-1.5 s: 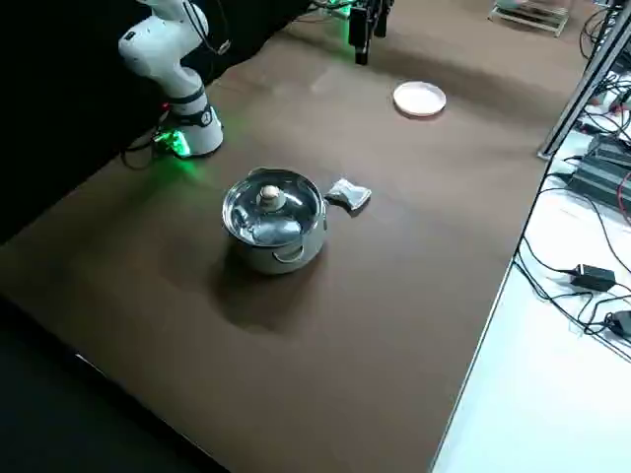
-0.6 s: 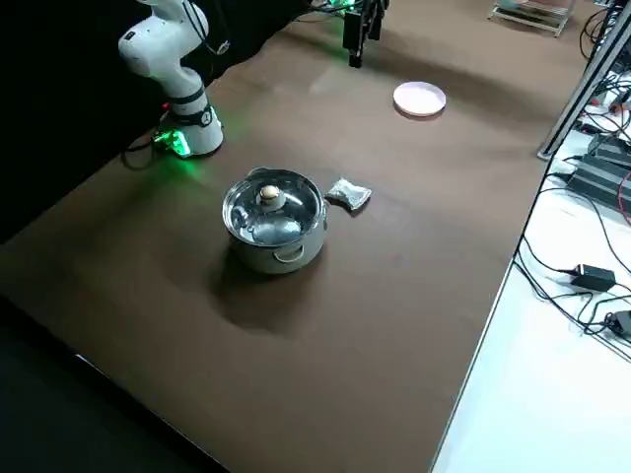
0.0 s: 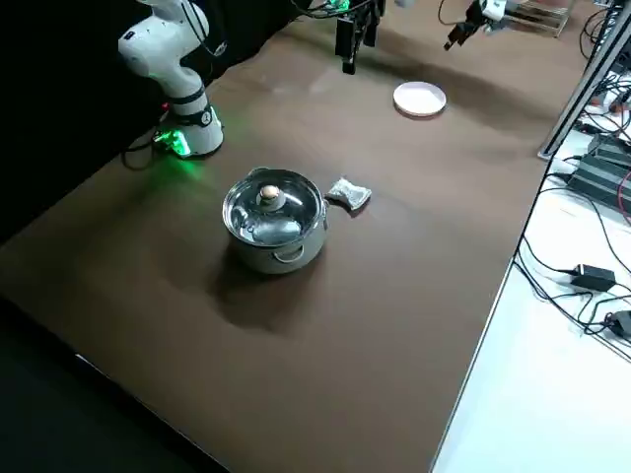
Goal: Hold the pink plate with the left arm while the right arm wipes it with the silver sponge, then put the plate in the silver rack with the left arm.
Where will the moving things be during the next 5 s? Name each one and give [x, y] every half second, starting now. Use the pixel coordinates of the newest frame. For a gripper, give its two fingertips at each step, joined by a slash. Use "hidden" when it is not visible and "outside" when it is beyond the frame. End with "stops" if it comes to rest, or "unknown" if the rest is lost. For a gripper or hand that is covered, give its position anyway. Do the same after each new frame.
silver sponge: [349, 195] [349, 195] [349, 195] [349, 195] [349, 195] [348, 194] [347, 193] [357, 179] [381, 151] [404, 123] [416, 109]
left gripper: [348, 74]/[369, 45] [360, 114]/[378, 88] [371, 153]/[386, 130] [364, 174]/[378, 154] [355, 192]/[366, 176] [349, 200]/[358, 187] [346, 197]/[354, 187] [356, 182]/[362, 174] [379, 154]/[385, 147] [401, 126]/[407, 119] [413, 111]/[419, 105]
right gripper: [446, 49]/[459, 44] [443, 65]/[454, 65] [441, 80]/[448, 85] [436, 82]/[442, 87] [430, 83]/[435, 86] [427, 83]/[431, 86] stops

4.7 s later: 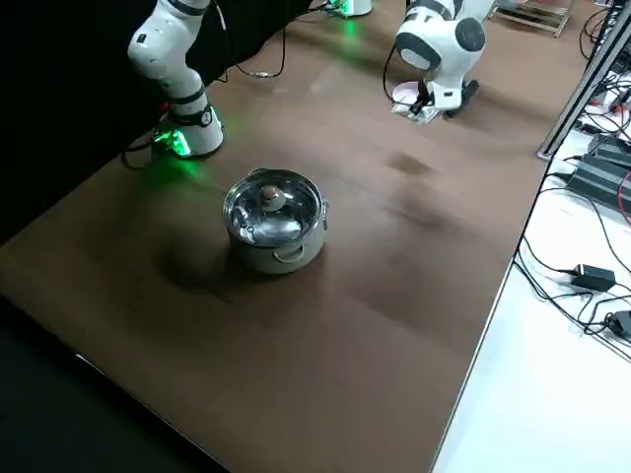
silver sponge: [415, 110] [417, 107] [418, 104] [420, 100] [421, 97] [419, 99] stops
left gripper: [412, 113]/[418, 106] [413, 110]/[419, 103] [415, 106]/[421, 100] [416, 102]/[422, 96] [417, 99]/[423, 93] [414, 100]/[420, 94] [410, 102]/[416, 96] stops

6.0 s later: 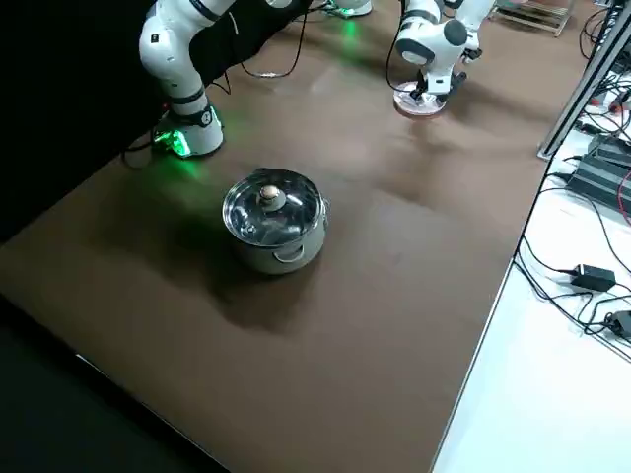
pink plate: [419, 99] [438, 73] [456, 48] [471, 28] hidden hidden hidden hidden hidden hidden hidden
silver sponge: [417, 99] [401, 120] [385, 141] [370, 162] [360, 181] [350, 199] stops
left gripper: [413, 99]/[419, 93] [399, 122]/[405, 116] [384, 146]/[390, 139] [370, 169]/[376, 161] [359, 186]/[366, 178] [350, 199]/[357, 190] [359, 150]/[371, 131] [363, 98]/[380, 71] [345, 36]/[366, 10] [351, 36]/[372, 10] [353, 37]/[375, 11]
right gripper: [426, 84]/[429, 86] [445, 59]/[448, 61] [464, 34]/[467, 36] [479, 14]/[482, 16] outside outside outside outside outside outside outside

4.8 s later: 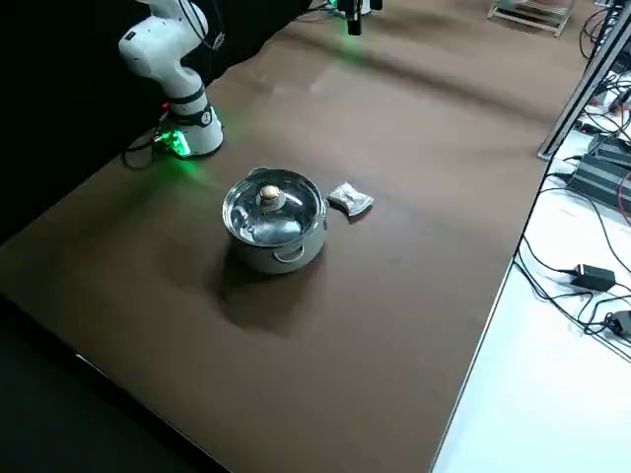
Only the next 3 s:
left gripper: [354, 35]/[376, 10] [352, 39]/[374, 13] [350, 42]/[372, 17] [348, 45]/[370, 19] [346, 47]/[368, 21] [343, 49]/[365, 23] [339, 51]/[361, 26]

